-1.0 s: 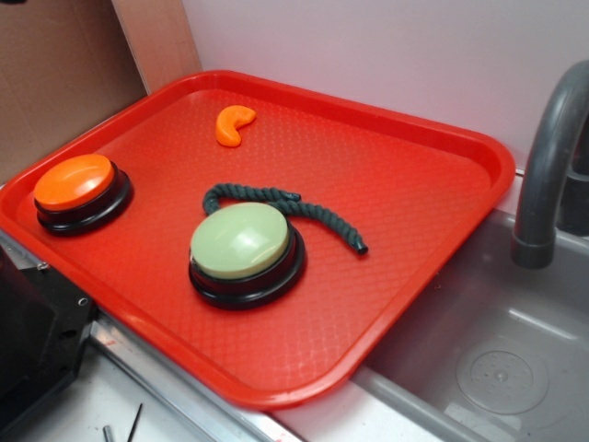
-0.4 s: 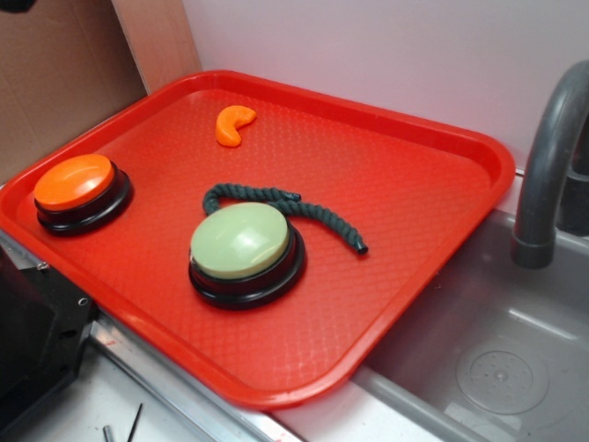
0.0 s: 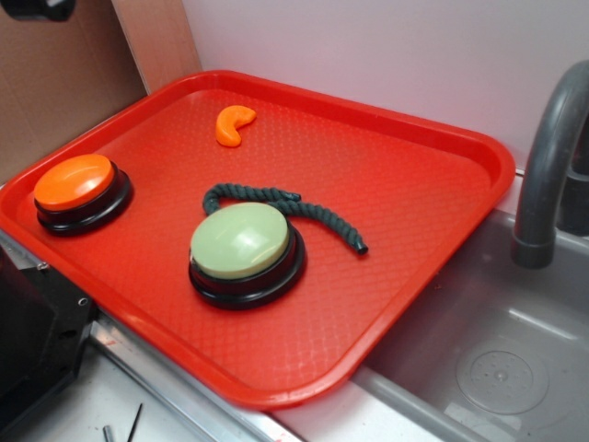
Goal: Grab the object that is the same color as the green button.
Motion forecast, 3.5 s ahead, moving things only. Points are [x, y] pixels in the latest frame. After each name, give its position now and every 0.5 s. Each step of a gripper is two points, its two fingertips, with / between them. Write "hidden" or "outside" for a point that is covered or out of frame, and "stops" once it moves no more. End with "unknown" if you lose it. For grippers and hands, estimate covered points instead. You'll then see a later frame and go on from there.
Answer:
dark green rope: [280, 205] [280, 205] [280, 205] [280, 205] [283, 207] [291, 208] [280, 201] [267, 194]
robot's right gripper: outside/[54, 18] [26, 71]/[121, 49] [124, 155]/[205, 137] [163, 217]/[239, 202] [190, 234]/[262, 217] [211, 234]/[264, 220] [219, 230]/[244, 224] [185, 161]/[206, 159]

